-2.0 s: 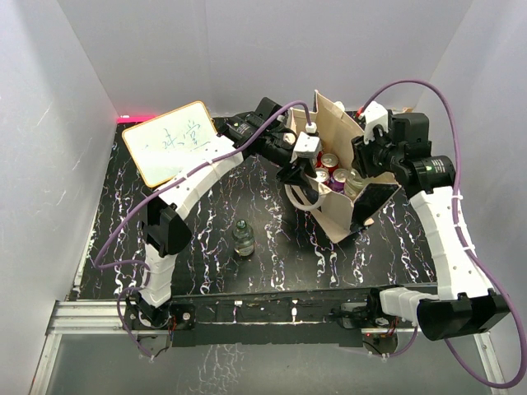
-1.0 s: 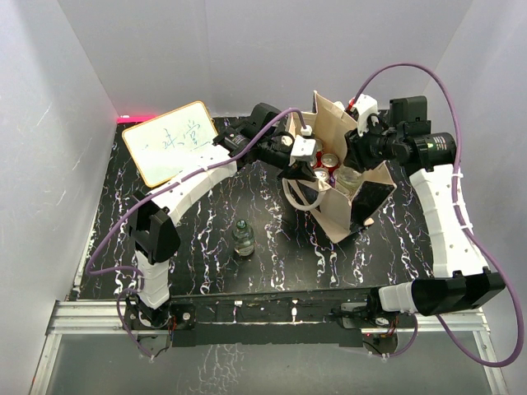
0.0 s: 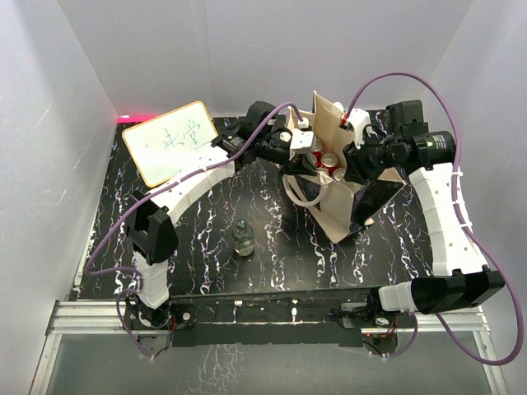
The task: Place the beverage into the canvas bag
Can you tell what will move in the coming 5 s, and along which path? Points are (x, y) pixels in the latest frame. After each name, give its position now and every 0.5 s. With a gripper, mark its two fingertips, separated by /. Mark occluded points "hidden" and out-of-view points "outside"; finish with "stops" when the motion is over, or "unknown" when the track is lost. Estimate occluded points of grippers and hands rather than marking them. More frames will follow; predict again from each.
robot's left gripper: (317, 173)/(317, 174) (317, 171)/(317, 172) (318, 170)/(318, 172) (319, 171)/(319, 172) (318, 172)/(318, 173) (317, 173)/(317, 174) (315, 171)/(315, 172) (330, 148)/(326, 165) (347, 181)/(342, 200) (356, 212)/(358, 237) (352, 205)/(355, 224)
robot's right gripper: (346, 177)/(352, 170) (352, 177)/(358, 170) (358, 186)/(364, 179) (360, 190)/(366, 183) (357, 195)/(364, 189) (355, 198)/(362, 192) (352, 195)/(359, 189) (352, 197)/(359, 191) (349, 197)/(357, 192) (347, 200)/(354, 196) (347, 203)/(354, 198)

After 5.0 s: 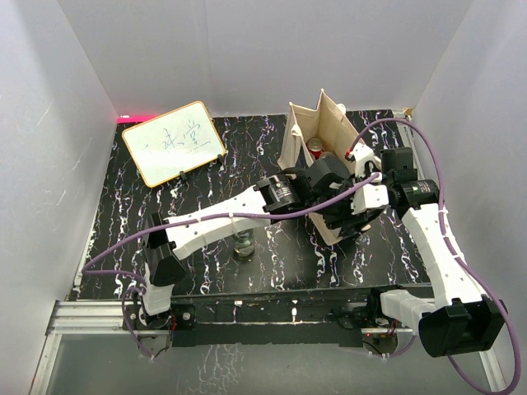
canvas bag: (333, 171) (334, 171) (336, 173) (338, 175) (339, 176) (342, 178) (344, 180) (345, 181) (346, 187) (349, 191) (350, 192)
red can: (315, 148) (315, 148) (315, 151) hidden hidden hidden hidden (328, 158) (334, 162) hidden hidden
red can: hidden (310, 160) hidden hidden hidden hidden hidden hidden (321, 173) hidden hidden
robot's left gripper: (353, 207)/(355, 222) (353, 220)/(353, 223) (353, 219)/(353, 221) (351, 218)/(351, 221) (350, 214)/(350, 217) (348, 220)/(348, 223) (350, 215)/(350, 218) (349, 206)/(349, 209) (343, 215)/(343, 218) (337, 226)/(336, 229) (331, 226)/(330, 229)
robot's right gripper: (346, 203)/(354, 198) (345, 203)/(352, 198) (347, 205)/(353, 199) (350, 206)/(356, 200) (352, 207)/(357, 201) (351, 216)/(356, 210) (353, 213)/(359, 207) (374, 198)/(375, 196) (363, 212)/(365, 210) (353, 236)/(359, 227) (346, 220)/(360, 203)

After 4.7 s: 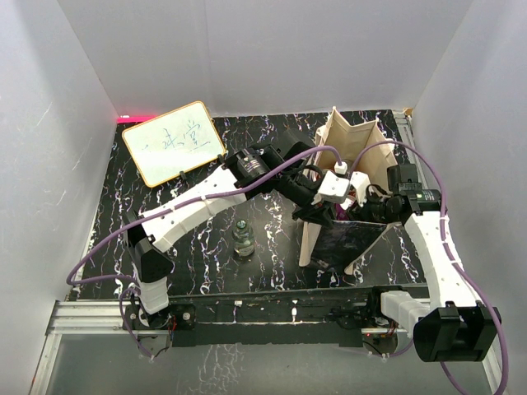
clear glass bottle with green cap: (243, 239) (243, 239) (243, 239) (243, 239) (243, 239) (243, 239) (243, 239) (243, 239) (243, 239) (244, 241) (245, 224)
robot's left gripper: (335, 227)/(334, 229) (331, 226)/(329, 229) (334, 221)/(325, 239) (337, 188)/(324, 224) (243, 131)/(254, 158) (223, 198)/(232, 222) (234, 216)/(240, 236) (240, 218)/(244, 234) (243, 221)/(246, 235) (247, 222)/(248, 228) (244, 217)/(246, 223)
robot's right gripper: (351, 234)/(360, 221) (345, 210)/(360, 192) (343, 184)/(360, 167) (340, 173)/(357, 154) (331, 149)/(346, 128) (320, 157)/(333, 138) (324, 160)/(337, 141) (335, 159)/(350, 140) (336, 160)/(352, 142) (336, 163)/(351, 145) (341, 161)/(357, 144)

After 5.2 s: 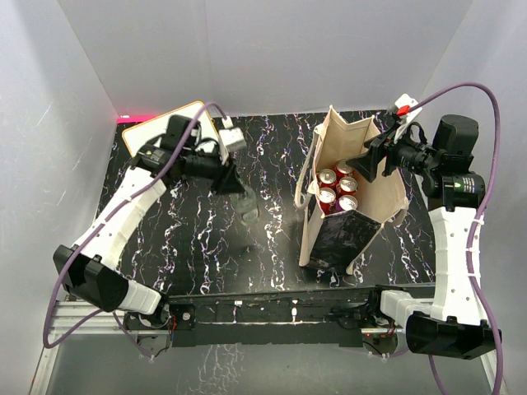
clear glass bottle with green cap: (245, 203) (258, 141) (294, 151) (336, 174) (343, 199) (342, 210) (341, 213) hidden hidden hidden hidden
robot's left gripper: (243, 184)/(246, 191) (256, 110)/(260, 117) (324, 112)/(327, 121) (361, 135)/(364, 144) (357, 186)/(359, 194) (353, 197)/(355, 204) (353, 204)/(354, 211) (345, 211)/(346, 218) (341, 216)/(341, 223) (349, 226)/(348, 233) (352, 236)/(349, 243)
robot's right gripper: (347, 158)/(364, 142) (364, 155)/(385, 142) (378, 158)/(400, 148) (382, 160)/(405, 151) (381, 161)/(404, 152) (379, 163)/(401, 154) (378, 165)/(400, 155) (378, 166)/(400, 156) (377, 167)/(399, 157) stops

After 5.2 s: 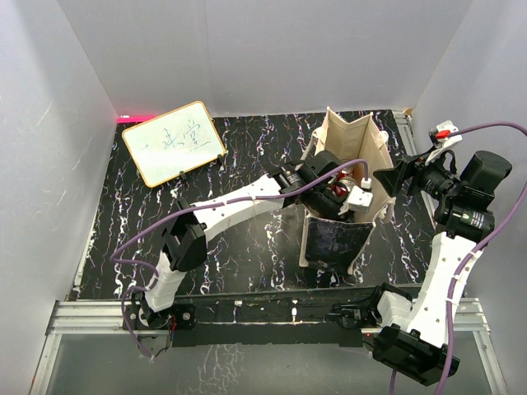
robot's left gripper: (353, 239)/(351, 246) (349, 245)/(344, 252) (350, 243)/(343, 254) (351, 233)/(342, 254) (348, 213)/(339, 243) (348, 185)/(346, 220) (316, 124)/(333, 157) (189, 97)/(221, 107) (160, 101)/(192, 106) (162, 114)/(193, 119) (154, 119)/(186, 121)
robot's right gripper: (375, 170)/(397, 160) (375, 170)/(397, 160) (375, 170)/(397, 160) (375, 170)/(397, 160) (375, 170)/(397, 161) (376, 168)/(397, 160) (384, 159)/(407, 152) (409, 132)/(439, 130) (405, 135)/(439, 131) (413, 120)/(448, 120) (404, 119)/(443, 118)

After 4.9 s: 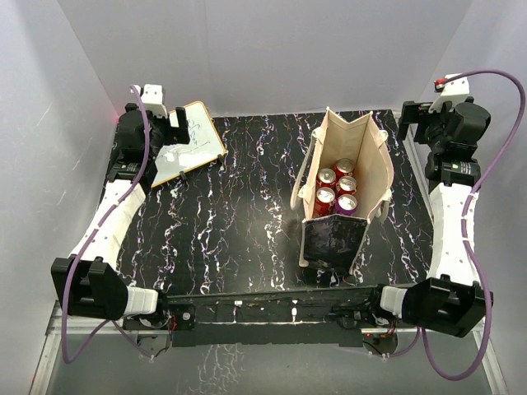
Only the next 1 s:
robot's right gripper: (402, 118)/(440, 116) (417, 122)/(459, 121) (418, 126)/(462, 125)

